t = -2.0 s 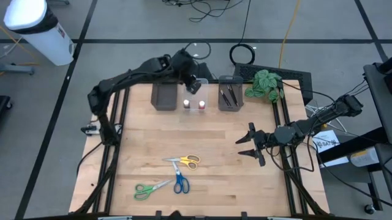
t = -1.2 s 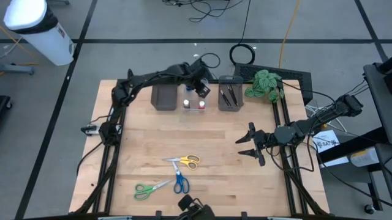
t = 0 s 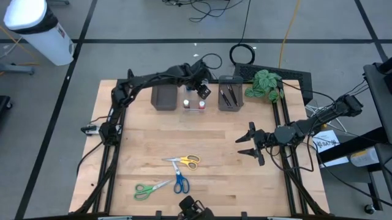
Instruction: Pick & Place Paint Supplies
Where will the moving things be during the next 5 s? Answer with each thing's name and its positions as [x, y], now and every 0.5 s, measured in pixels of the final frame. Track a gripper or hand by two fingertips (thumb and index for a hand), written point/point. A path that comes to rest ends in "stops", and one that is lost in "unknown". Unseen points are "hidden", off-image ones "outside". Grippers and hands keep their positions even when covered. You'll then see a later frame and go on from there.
robot's left gripper: [199, 85]/[204, 90] [186, 80]/[192, 86] [175, 106]/[180, 115] [183, 144]/[185, 155] [195, 149]/[195, 162] [196, 155]/[195, 166] [196, 158]/[194, 166] [194, 159]/[193, 165] [194, 160]/[193, 164] [196, 152]/[195, 153] [194, 151]/[195, 156]

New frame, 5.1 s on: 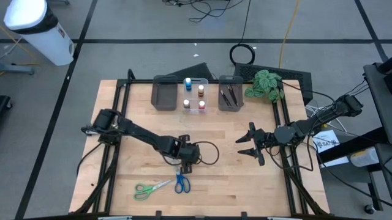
yellow scissors: [186, 160] [186, 159] [185, 158] [183, 155] [180, 154] [181, 152] [181, 153] [181, 153] stops
robot's left gripper: [194, 152]/[194, 159] [192, 154]/[192, 159] [191, 154]/[191, 157] [193, 151]/[193, 151] [180, 150]/[180, 150] [171, 151]/[174, 158] [166, 155]/[169, 164] [167, 157]/[169, 162] [167, 158]/[167, 158] [168, 156]/[168, 157] [176, 154]/[176, 154]
robot's right gripper: [237, 151]/[235, 143] [237, 151]/[235, 143] [237, 151]/[235, 143] [237, 151]/[235, 143] [237, 151]/[235, 143] [237, 152]/[235, 143] [237, 152]/[235, 143] [237, 152]/[235, 143] [237, 152]/[235, 143] [225, 156]/[224, 147] [203, 159]/[203, 151]

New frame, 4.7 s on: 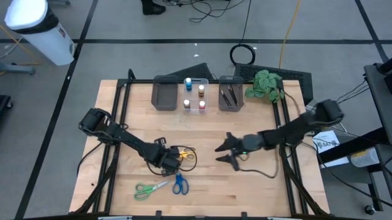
yellow scissors: [182, 155] [183, 155] [185, 155] [186, 155] [186, 154] [187, 154] [189, 152] stops
robot's left gripper: [170, 155]/[170, 155] [177, 154]/[177, 154] [178, 154]/[178, 154] [178, 154]/[178, 154] [179, 154]/[179, 154] [177, 158]/[177, 159] [171, 158]/[171, 159] [172, 159]/[172, 159] [172, 159]/[172, 159] [174, 161]/[174, 161] [174, 163]/[174, 163]
robot's right gripper: [216, 159]/[215, 152] [201, 152]/[203, 146] [199, 149]/[201, 144] [200, 158]/[199, 151] [202, 163]/[199, 155] [200, 162]/[199, 154] [200, 162]/[198, 154] [203, 157]/[201, 150] [210, 154]/[207, 148] [212, 149]/[209, 143] [211, 147]/[209, 143]

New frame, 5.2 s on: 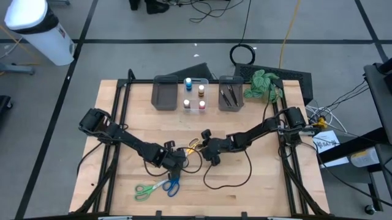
yellow scissors: [190, 150] [190, 150] [190, 150] [194, 153] [195, 155] [199, 153] [192, 141] [191, 135] [191, 135] [190, 127] [171, 89]
robot's left gripper: [175, 164]/[175, 164] [176, 164]/[176, 165] [177, 166]/[177, 166] [179, 169]/[179, 169] [180, 168]/[180, 169] [180, 162]/[180, 162] [177, 146]/[177, 147] [186, 134]/[190, 143] [189, 134]/[192, 142] [189, 129]/[190, 130] [172, 93]/[173, 94]
robot's right gripper: [211, 148]/[209, 145] [211, 149]/[211, 147] [212, 153]/[210, 148] [216, 154]/[214, 149] [217, 155]/[217, 154] [209, 153]/[209, 153] [199, 142]/[199, 142] [197, 134]/[197, 134] [197, 134]/[196, 133] [196, 134]/[196, 131] [196, 136]/[196, 129]

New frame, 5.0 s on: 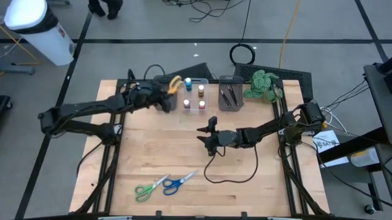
yellow scissors: [171, 89] [162, 81] [167, 86] [167, 82] [167, 87] [170, 92] stops
hand on the left: outside outside outside outside [28, 1]/[25, 4] [20, 23]/[18, 28] [25, 43]/[25, 48] [31, 62]/[32, 68] outside outside outside
robot's left gripper: [172, 93]/[173, 94] [163, 85]/[164, 85] [167, 90]/[168, 90] [167, 86]/[168, 86] [165, 91]/[166, 91] [164, 92]/[167, 93] [163, 90]/[170, 92] [167, 92]/[172, 94] [169, 90]/[173, 94] [165, 120]/[167, 123] [166, 132]/[167, 132]
robot's right gripper: [196, 136]/[196, 129] [196, 135]/[196, 129] [196, 134]/[196, 128] [196, 134]/[197, 128] [196, 134]/[197, 128] [196, 134]/[197, 128] [196, 134]/[197, 128] [197, 134]/[197, 128] [196, 134]/[197, 129] [194, 155]/[193, 148] [182, 186]/[181, 184]

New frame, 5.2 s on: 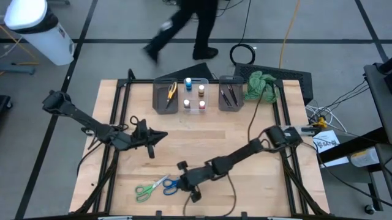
blue scissors: [176, 183] [177, 180] [183, 165] [184, 161] stops
hand on the right: outside [307, 4]/[303, 8] [364, 3]/[359, 6] outside outside outside outside outside outside outside outside
robot's left gripper: [168, 133]/[168, 134] [168, 131]/[169, 132] [168, 131]/[168, 132] [168, 132]/[169, 133] [171, 130]/[171, 131] [171, 132]/[172, 133] [171, 132]/[172, 133] [171, 132]/[172, 133] [167, 140]/[169, 144] [170, 156]/[175, 162] [173, 160]/[177, 166]
robot's right gripper: [175, 187]/[175, 187] [182, 175]/[182, 175] [189, 162]/[189, 162] [199, 161]/[199, 161] [201, 170]/[201, 170] [203, 170]/[203, 170] [203, 169]/[203, 169] [206, 167]/[206, 167] stops

